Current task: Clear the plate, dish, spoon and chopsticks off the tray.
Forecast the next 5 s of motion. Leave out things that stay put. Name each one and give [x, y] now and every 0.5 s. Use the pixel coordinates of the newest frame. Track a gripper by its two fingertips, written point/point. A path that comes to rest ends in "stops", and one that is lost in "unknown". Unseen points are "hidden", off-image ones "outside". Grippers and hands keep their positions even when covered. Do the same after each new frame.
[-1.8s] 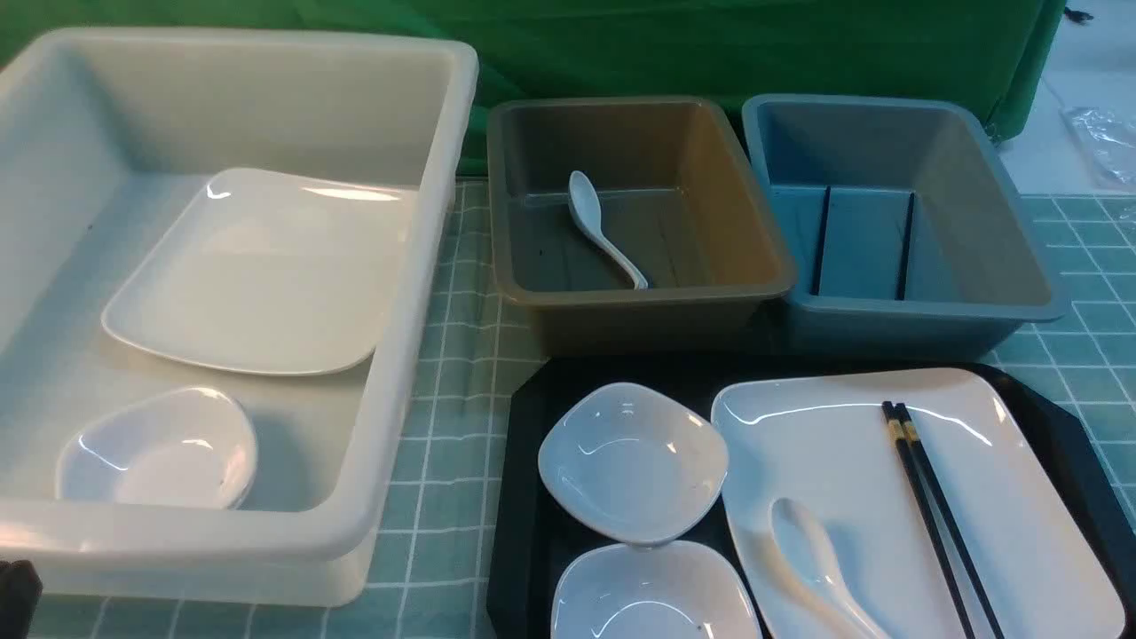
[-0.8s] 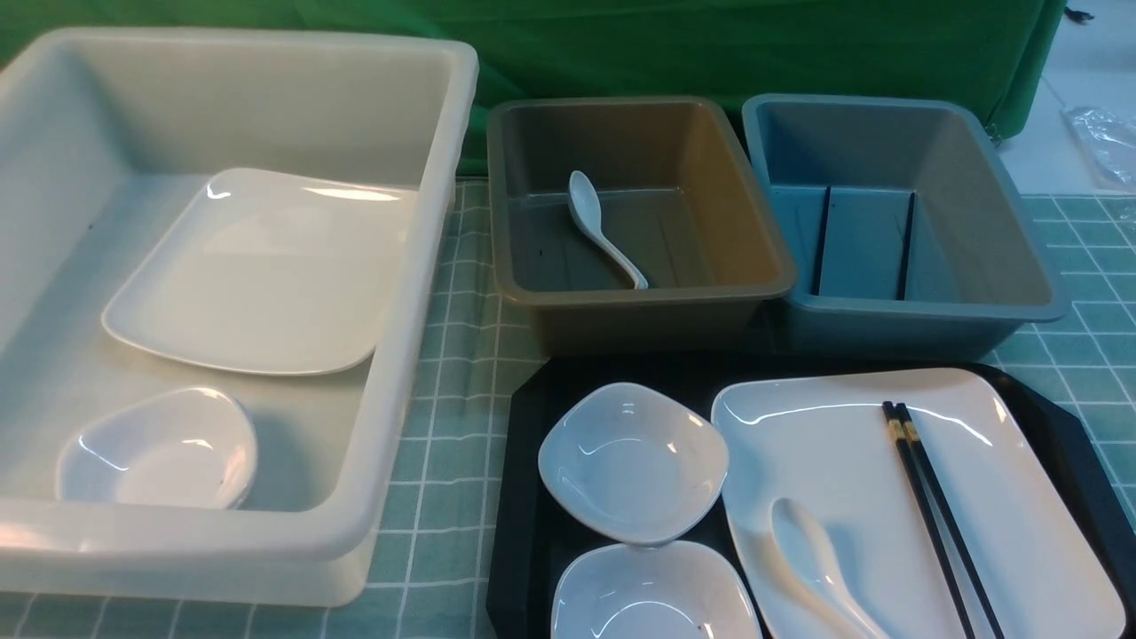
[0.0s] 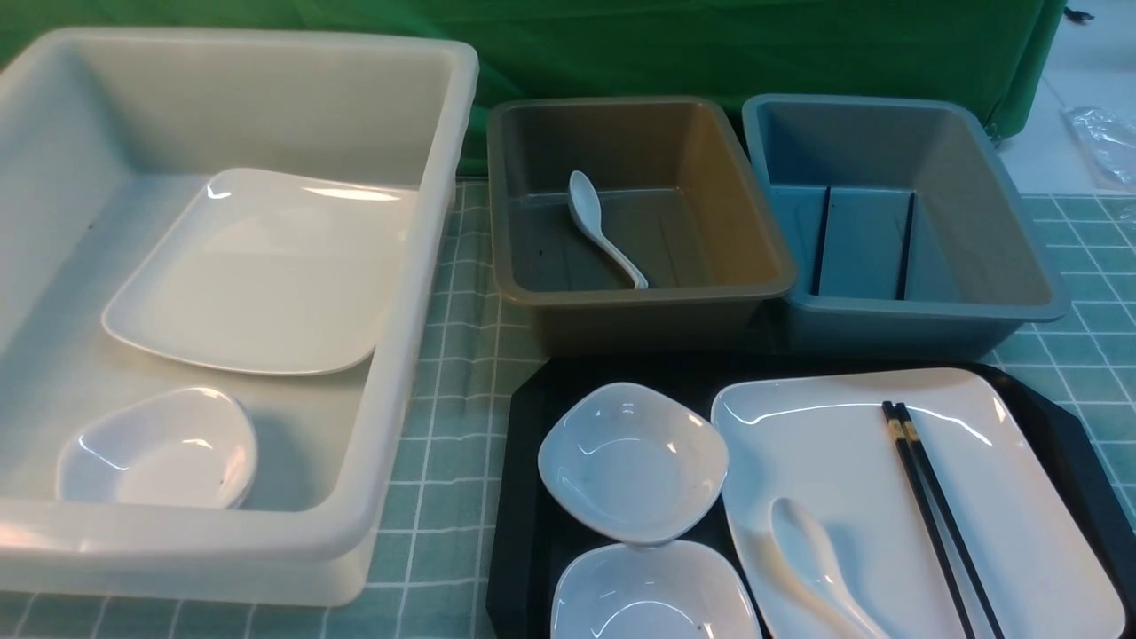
pair of black chopsticks: [943, 529] [943, 529] [943, 529] [950, 532] [971, 532] [998, 456] [893, 121] [869, 197] [858, 242] stops
robot's left gripper: outside [256, 498]/[256, 498] [400, 595]/[400, 595] [397, 560]/[397, 560] [401, 553]/[401, 553] [401, 551]/[402, 552] [404, 554]/[406, 554] [398, 573]/[399, 574] [397, 569]/[399, 570] [410, 576]/[411, 576] [410, 576]/[412, 577]
robot's right gripper: outside [1044, 480]/[1060, 479] [921, 479]/[991, 477] [891, 502]/[958, 496] [917, 497]/[935, 495] [944, 320]/[964, 317] [868, 34]/[886, 33] [853, 143]/[903, 136] [949, 196]/[953, 195] outside/[914, 591] outside/[900, 620]

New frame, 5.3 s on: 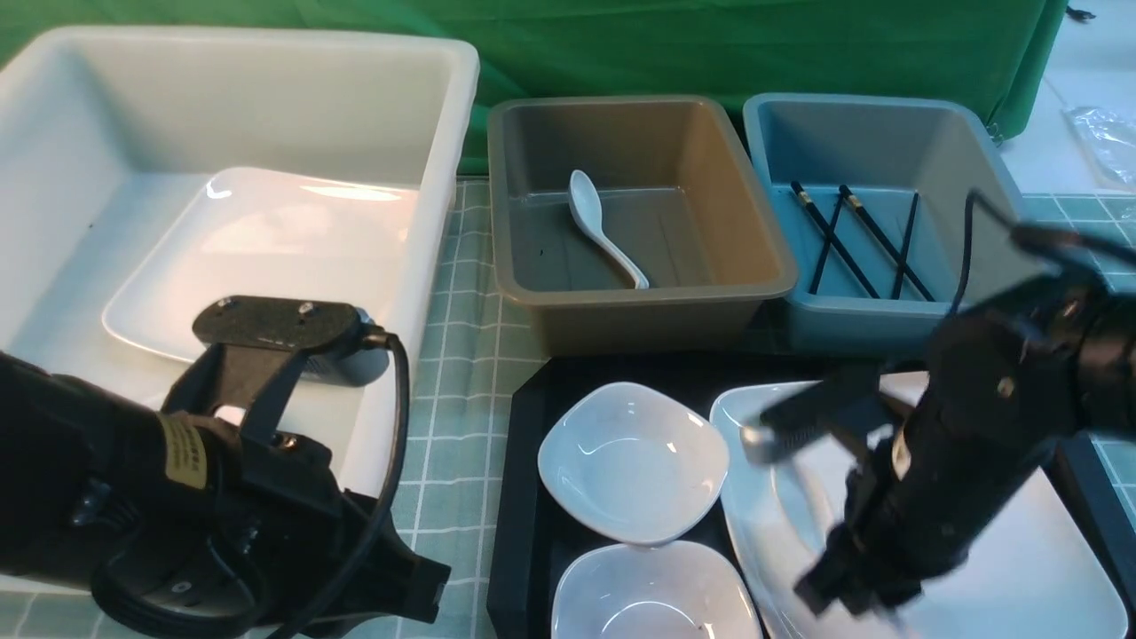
white soup spoon: [840, 536] [731, 80] [619, 206] [592, 231] stops
small white dish: [653, 614] [653, 614] [653, 614] [653, 614] [653, 614] [655, 615] [657, 614] [632, 584] [259, 263] [112, 360] [157, 430]
robot's left gripper: [409, 579]/[410, 579] [409, 578]/[410, 579] [415, 572]/[416, 573] [540, 540]/[541, 541] [568, 545]/[606, 574] [575, 562]/[626, 600] [579, 598]/[604, 612] [572, 534]/[574, 535] [146, 238]/[149, 237] [27, 366]/[30, 365] [40, 433]/[80, 417]
robot's right gripper: [847, 602]/[865, 589] [713, 126]/[734, 121] [688, 159]/[728, 148] [950, 134]/[954, 133] outside outside outside outside outside outside outside

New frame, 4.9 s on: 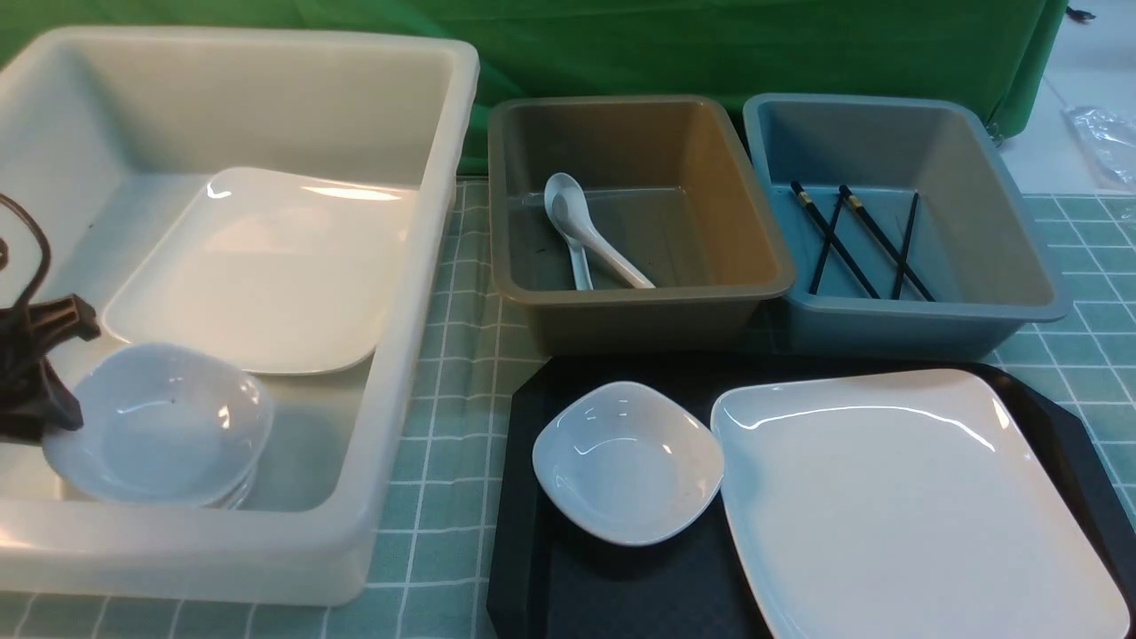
small white dish: [158, 424] [153, 454] stops
small white dish: [628, 463] [628, 463] [628, 463] [628, 463] [628, 463] [633, 478] [541, 390] [384, 225] [105, 268] [157, 419] [151, 447]
robot's left gripper: [52, 423]/[75, 413] [8, 331]/[91, 305] [573, 375]/[577, 376] [582, 375]/[640, 405] [574, 401]/[627, 437] [581, 434]/[601, 446] [577, 409]/[581, 411] [497, 232]/[500, 233] [16, 254]/[20, 253] [72, 411]/[88, 407] [33, 339]/[97, 335]
robot's right gripper: outside outside outside outside [1131, 454]/[1134, 452] [1131, 453]/[1134, 452] [1130, 450]/[1133, 448] [1127, 435]/[1130, 434] [1124, 421]/[1128, 420] [1119, 389]/[1123, 387] [1119, 389]/[1123, 387]

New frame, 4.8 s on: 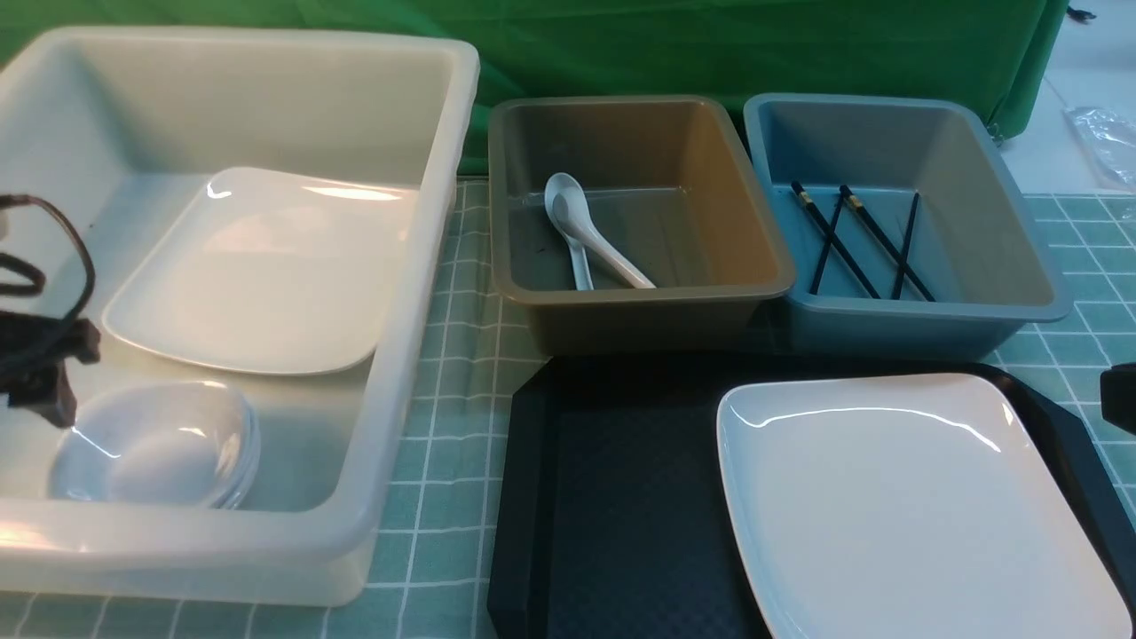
large white square plate: [919, 524] [919, 524] [919, 524] [915, 518] [906, 508] [886, 493] [830, 480] [772, 473] [743, 439] [709, 330] [395, 210]
robot's left gripper: outside/[66, 410] [482, 319]/[484, 320] [737, 621]/[809, 637] [759, 620]/[823, 623] [781, 612]/[791, 612] [740, 508]/[744, 508] [698, 464]/[703, 464] [642, 395]/[647, 396] [616, 362]/[621, 363] [584, 197]/[589, 198] outside
robot's right gripper: [1119, 389]/[1123, 387] [1133, 382]/outside outside outside outside outside outside stops

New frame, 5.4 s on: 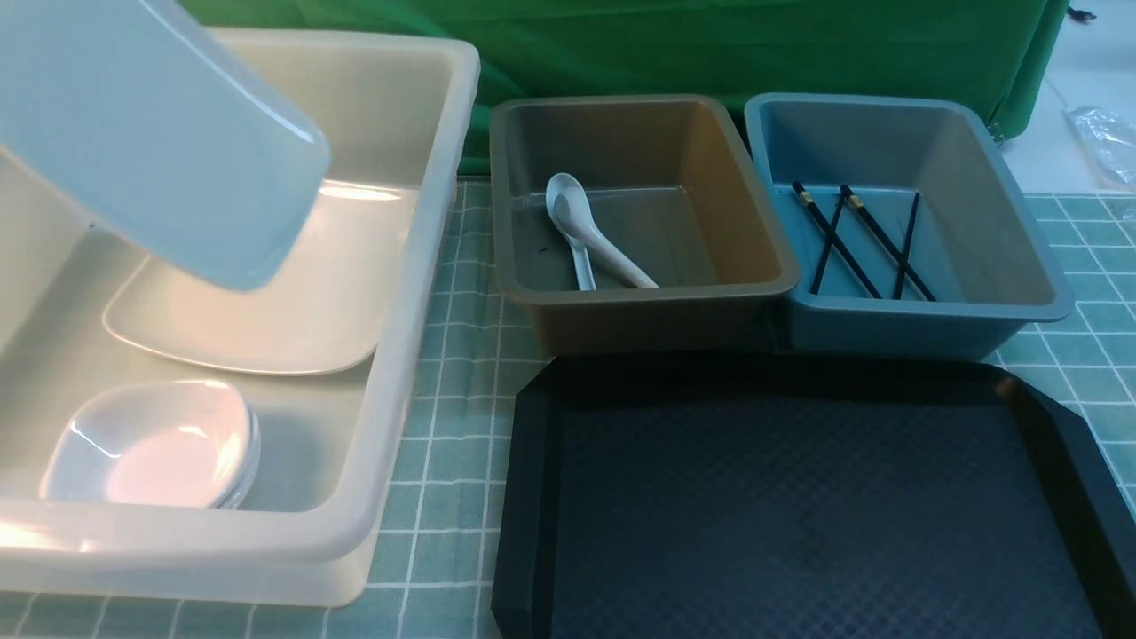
large white square plate: [133, 115] [216, 184] [262, 246] [268, 264] stops
robot's left gripper: outside [108, 159]/[110, 157] [105, 240]/[123, 234] [67, 216]/[104, 207] outside [15, 208]/[15, 208] outside outside outside [2, 542]/[6, 542] [30, 581]/[34, 581]

